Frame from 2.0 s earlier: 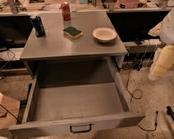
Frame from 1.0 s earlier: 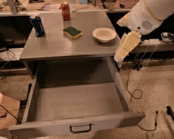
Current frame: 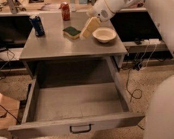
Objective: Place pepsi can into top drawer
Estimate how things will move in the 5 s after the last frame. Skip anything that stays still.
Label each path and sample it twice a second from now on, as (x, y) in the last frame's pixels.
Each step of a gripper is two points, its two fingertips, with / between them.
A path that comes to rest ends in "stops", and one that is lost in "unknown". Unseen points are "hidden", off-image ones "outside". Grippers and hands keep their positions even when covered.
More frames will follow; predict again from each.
robot gripper with yellow fingers: (82, 38)/(87, 13) (81, 39)/(87, 16) (75, 41)/(82, 19) (67, 41)/(74, 21) (60, 39)/(67, 19) (53, 38)/(60, 19) (44, 40)/(50, 20) (43, 40)/(50, 20) (40, 39)/(47, 19) (36, 38)/(44, 17) (34, 38)/(43, 18)

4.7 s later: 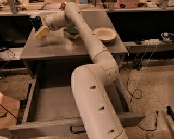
blue pepsi can: (38, 26) (37, 26) (37, 26) (33, 26) (31, 27) (32, 27) (36, 31) (45, 27) (49, 28) (53, 32) (56, 35)
robot gripper with yellow fingers: (35, 37)/(43, 17) (34, 37)/(42, 18) (32, 35)/(39, 18) (30, 32)/(34, 21) (28, 32)/(32, 22) (31, 33)/(34, 23) (36, 37)/(38, 28) (44, 34)/(46, 24) (49, 35)/(51, 26) (52, 39)/(54, 29) (55, 43)/(57, 33)

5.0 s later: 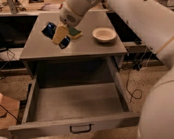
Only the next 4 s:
blue pepsi can: (56, 35) (64, 54) (75, 74) (83, 83) (89, 90) (92, 93) (91, 93) (83, 86) (79, 88)
robot gripper with yellow fingers: (55, 43)/(57, 33) (63, 61)/(65, 50) (73, 81)/(74, 71) (80, 89)/(82, 80) (86, 95)/(87, 86) (88, 98)/(90, 89) (87, 97)/(89, 89) (79, 90)/(82, 82) (76, 91)/(78, 81)

